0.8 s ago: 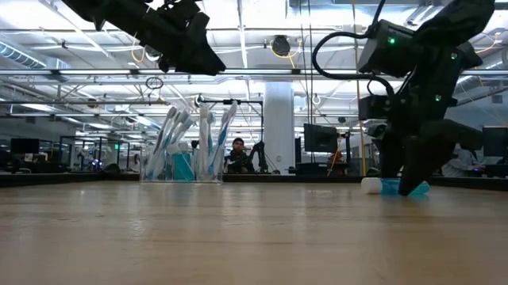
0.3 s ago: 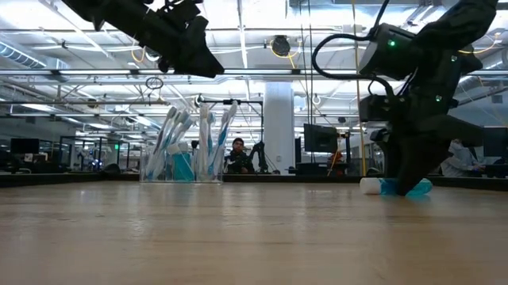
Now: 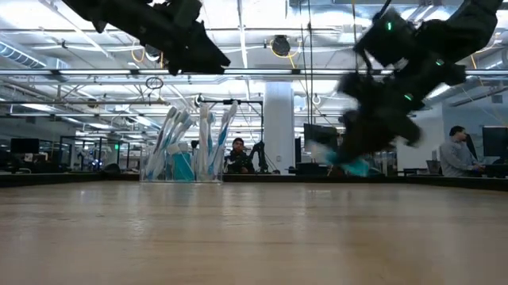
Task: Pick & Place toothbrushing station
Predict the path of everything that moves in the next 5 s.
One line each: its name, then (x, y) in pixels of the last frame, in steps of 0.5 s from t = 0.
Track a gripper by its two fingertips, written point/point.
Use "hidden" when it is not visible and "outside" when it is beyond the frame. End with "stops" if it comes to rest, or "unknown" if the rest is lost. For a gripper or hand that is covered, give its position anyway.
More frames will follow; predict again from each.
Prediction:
small blue mouthwash bottle with white cap: (339, 159) (286, 57) (287, 51) (286, 51) (286, 57) (286, 63) (259, 78) (214, 99) (194, 119) (192, 139) (190, 150)
robot's left gripper: (224, 72)/(230, 64) (235, 52)/(238, 42) (264, 27)/(264, 17) (287, 30)/(288, 20) (287, 36)/(289, 28) (286, 39)/(288, 35) (271, 64)/(273, 61) (203, 80)/(208, 79) (192, 108)/(196, 108) (197, 126)/(201, 126) (194, 143)/(200, 143)
robot's right gripper: (341, 172)/(335, 168) (280, 59)/(281, 61) (279, 50)/(281, 55) (279, 52)/(281, 55) (279, 49)/(281, 53) (279, 52)/(281, 56) (281, 72)/(285, 74) (282, 81)/(286, 82) stops

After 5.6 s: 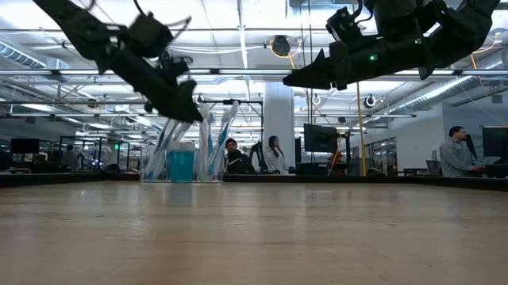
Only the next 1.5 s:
robot's left gripper: (194, 123)/(204, 122) (163, 65)/(166, 61) (130, 35)/(129, 34) (107, 26)/(106, 25)
robot's right gripper: (282, 82)/(286, 83) (308, 55)/(308, 58) (372, 57)/(372, 57) (412, 49)/(411, 49)

